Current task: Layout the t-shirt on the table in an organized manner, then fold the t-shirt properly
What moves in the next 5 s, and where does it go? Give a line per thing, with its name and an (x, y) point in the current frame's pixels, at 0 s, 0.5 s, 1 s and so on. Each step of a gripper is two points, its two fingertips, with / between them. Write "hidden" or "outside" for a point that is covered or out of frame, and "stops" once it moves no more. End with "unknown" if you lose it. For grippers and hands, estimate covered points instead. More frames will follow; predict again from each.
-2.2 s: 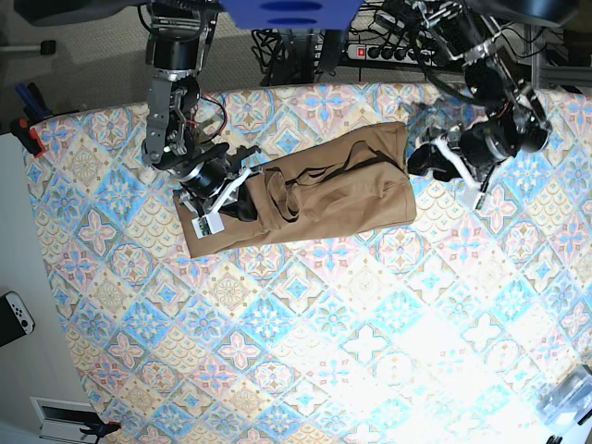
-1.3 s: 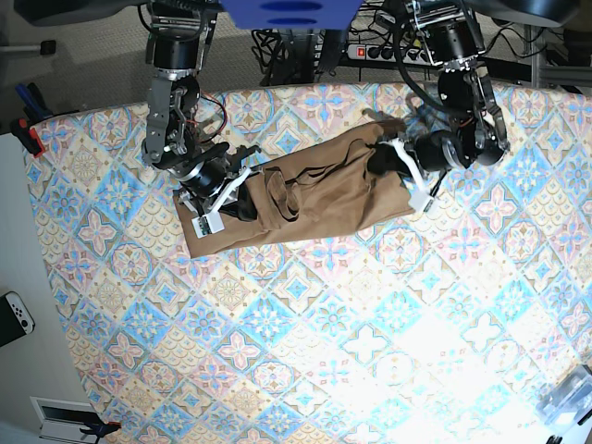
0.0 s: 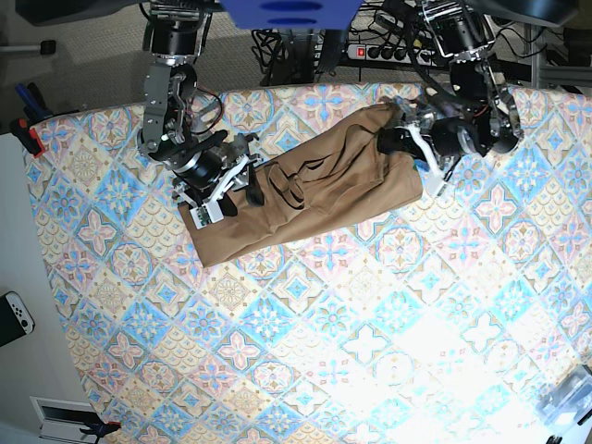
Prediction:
brown t-shirt: (305, 190) (300, 190) (309, 204) (326, 226) (307, 242) (296, 240) (288, 239) (284, 240) (281, 241) stops
robot's left gripper: (397, 160)/(382, 155) (366, 155)/(361, 153) (382, 191)/(379, 190) (415, 224)/(412, 223) (356, 263)/(353, 262) (309, 254)/(306, 253) (284, 244)/(270, 240) (247, 260)/(223, 250) (225, 279)/(202, 263) (203, 317)/(180, 300) (288, 281)/(276, 276)
robot's right gripper: (250, 193)/(228, 200) (250, 193)/(228, 200) (249, 194)/(226, 200) (246, 206)/(222, 214) (247, 200)/(224, 207) (246, 199)/(223, 206) (247, 191)/(224, 198) (247, 183)/(225, 189) (247, 176)/(225, 183) (247, 173)/(225, 180) (250, 173)/(228, 178)

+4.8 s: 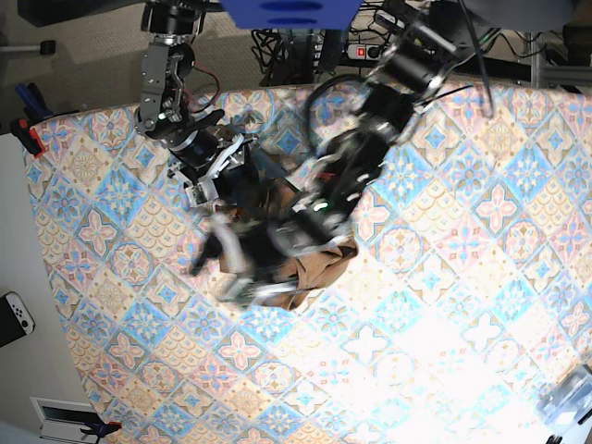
brown t-shirt: (280, 245) (276, 243) (276, 243) (275, 243) (275, 242) (275, 242) (273, 241) (275, 241) (273, 238) (272, 238) (268, 240)
robot's left gripper: (219, 302)/(194, 281) (305, 282)/(305, 282) (300, 284)/(300, 284) (264, 282)/(264, 282) (216, 281)/(216, 281) (166, 293)/(165, 292) (253, 295)/(253, 295) (334, 270)/(334, 270) (320, 255)/(320, 255) (320, 256)/(320, 256) (302, 264)/(302, 264)
robot's right gripper: (247, 173)/(225, 179) (252, 173)/(230, 178) (252, 173)/(230, 178) (252, 173)/(230, 178) (252, 173)/(230, 178) (226, 174)/(205, 176) (165, 179)/(165, 179) (224, 232)/(224, 232) (247, 265)/(247, 266) (255, 230)/(255, 230) (204, 259)/(204, 259)

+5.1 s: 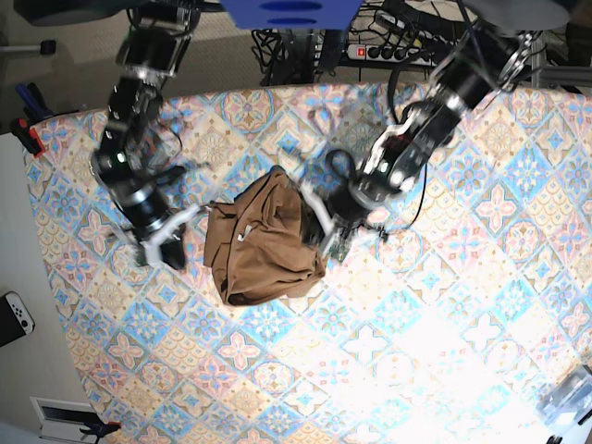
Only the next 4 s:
robot's left gripper: (306, 247)/(306, 247) (391, 201)/(391, 201) (421, 126)/(421, 125) (421, 69)/(421, 69) (407, 48)/(407, 48) (403, 42)/(403, 42) (393, 29)/(393, 29) (412, 54)/(412, 54) (406, 56)/(406, 56)
robot's right gripper: (179, 254)/(179, 254) (129, 166)/(129, 166) (124, 103)/(124, 102) (114, 62)/(114, 62) (135, 34)/(135, 34) (167, 34)/(167, 34) outside outside (202, 24)/(202, 24)

